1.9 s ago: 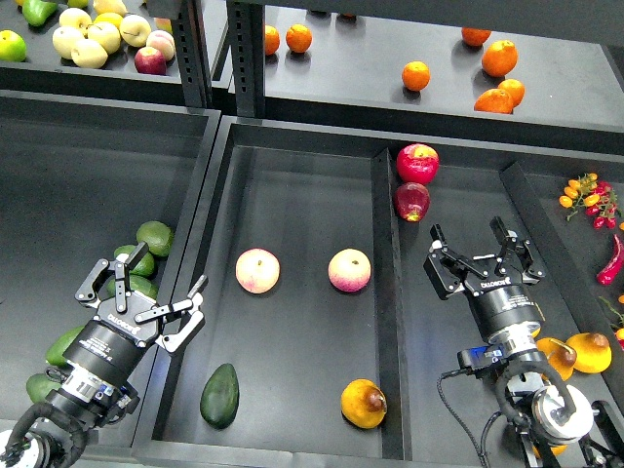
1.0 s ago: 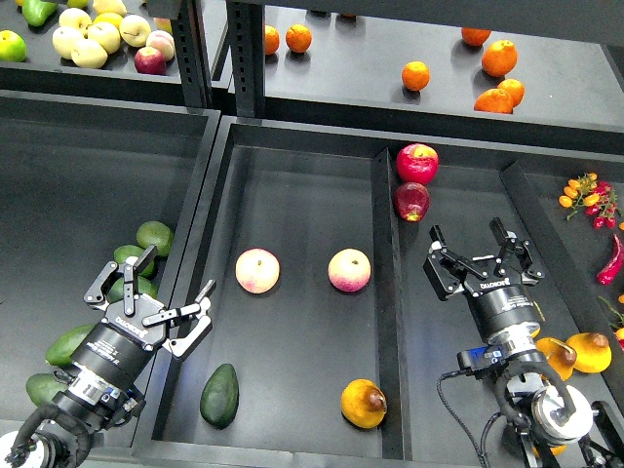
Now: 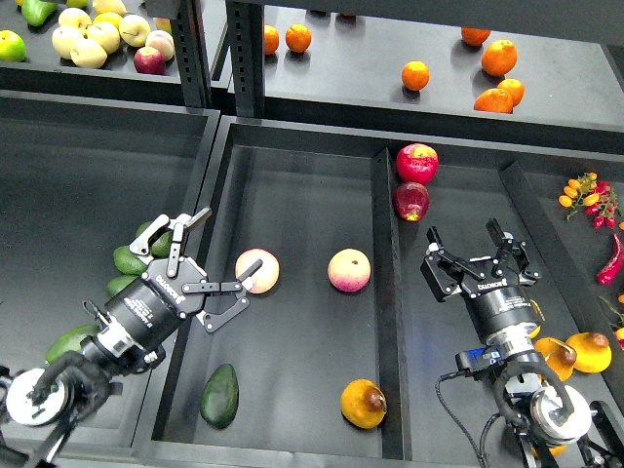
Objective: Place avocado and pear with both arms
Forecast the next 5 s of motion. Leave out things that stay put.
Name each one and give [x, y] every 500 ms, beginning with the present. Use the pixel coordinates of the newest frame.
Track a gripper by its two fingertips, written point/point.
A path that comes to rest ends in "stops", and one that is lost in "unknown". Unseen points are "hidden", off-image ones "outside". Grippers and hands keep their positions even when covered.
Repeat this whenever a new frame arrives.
robot's left gripper: [217, 222]/[264, 271] [292, 207]/[297, 276] [307, 278]/[268, 324] [285, 388]/[230, 403] [279, 389]/[224, 390] [265, 384]/[211, 382] [249, 385]/[196, 381] [236, 379]/[183, 377] [229, 382]/[177, 381] [224, 385]/[171, 386] [221, 392]/[171, 394]
robot's right gripper: [488, 231]/[435, 236] [485, 231]/[432, 237] [479, 233]/[426, 239] [494, 227]/[440, 231] [495, 223]/[440, 228] stops

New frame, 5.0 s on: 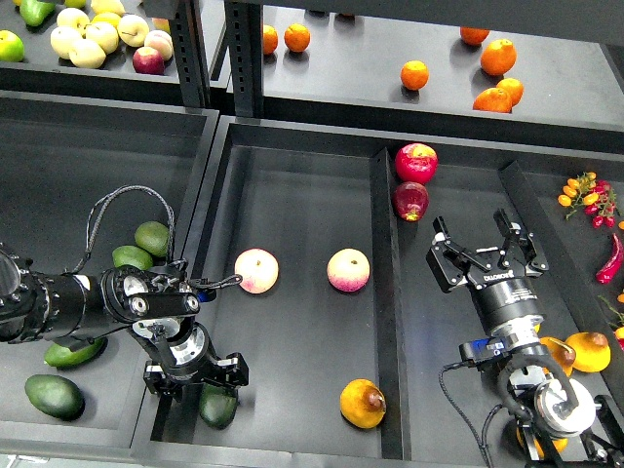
dark green avocado: [218, 398] [212, 401] [227, 388] [241, 375] [240, 305] [187, 278] [128, 293] [98, 320] [104, 339] [101, 337] [91, 336]
brighter green avocado: [75, 345] [75, 345] [75, 345] [75, 345] [75, 345] [75, 345] [75, 345] [75, 347] [55, 357] [40, 359] [42, 359]
robot's left gripper: [221, 391]/[171, 394] [215, 391]/[180, 394] [220, 393]/[201, 397] [233, 376]/[219, 380] [256, 315]/[242, 319] [181, 260]/[165, 267] [114, 290]/[98, 296] [83, 318]/[68, 324] [99, 325]/[80, 333] [105, 327]/[68, 340] [111, 308]/[58, 324]

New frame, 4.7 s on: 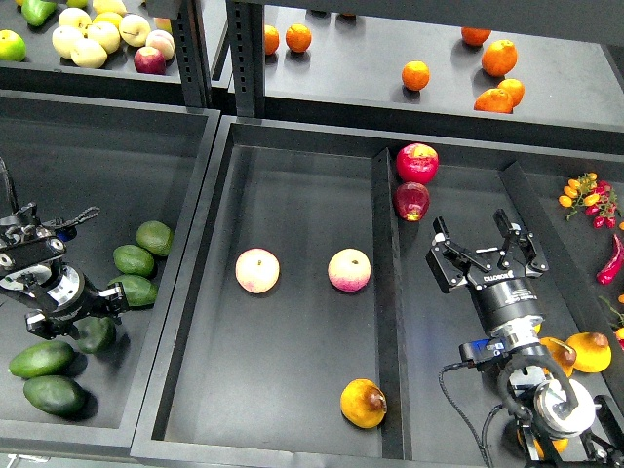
dark green avocado: [96, 333] [88, 338] [80, 342] [79, 343] [79, 343] [79, 343] [79, 343] [79, 343] [79, 343] [79, 343] hidden
robot's left gripper: [109, 323]/[62, 340] [121, 280]/[69, 299] [128, 162]/[102, 208] [99, 180]/[119, 233] [91, 172]/[142, 208] [113, 184]/[169, 211] [113, 203]/[170, 230] [120, 204]/[177, 232] [121, 205]/[178, 233] [120, 210]/[177, 238] [129, 222]/[184, 251]
robot's right gripper: [495, 221]/[441, 226] [495, 221]/[441, 226] [484, 225]/[431, 232] [448, 258]/[398, 268] [475, 297]/[435, 334] [450, 341]/[424, 390] [432, 371]/[413, 424] [416, 368]/[397, 420] [403, 373]/[390, 427] [393, 383]/[381, 437] [383, 384]/[371, 437]

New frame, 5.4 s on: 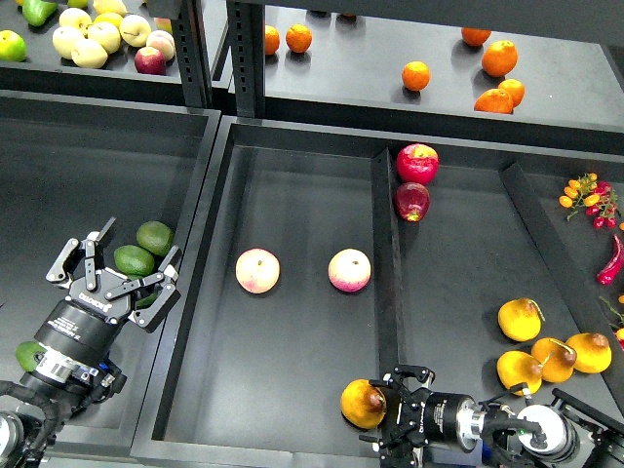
yellow pear: [364, 404] [361, 405] [358, 396] [354, 372] [398, 332] [447, 384] [470, 401] [477, 407] stops
robot's left gripper: [131, 224]/[186, 253] [131, 228]/[186, 257] [130, 231]/[185, 260] [130, 231]/[185, 260] [129, 231]/[185, 260] [130, 231]/[185, 260] [129, 232]/[184, 261] [130, 234]/[184, 263] [132, 235]/[186, 265] [131, 239]/[186, 269] [137, 247]/[191, 278]
robot's right gripper: [378, 389]/[370, 427] [376, 394]/[371, 412] [374, 391]/[370, 403] [370, 355]/[365, 366] [424, 324]/[419, 335] [465, 377]/[460, 389] [489, 391]/[483, 406] [505, 390]/[488, 429] [517, 380]/[495, 425] [485, 262]/[447, 293] [466, 181]/[420, 191]

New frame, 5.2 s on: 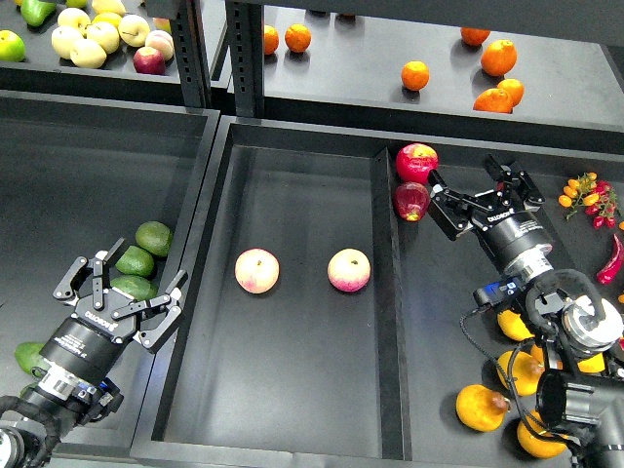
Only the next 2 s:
robot's left gripper: [139, 245]/[192, 276] [124, 267]/[176, 291] [101, 250]/[156, 271] [93, 201]/[154, 226] [109, 219]/[168, 245]
robot's right gripper: [483, 168]/[435, 179] [450, 212]/[401, 233] [501, 227]/[445, 235] [495, 235]/[440, 241] [493, 219]/[436, 226]

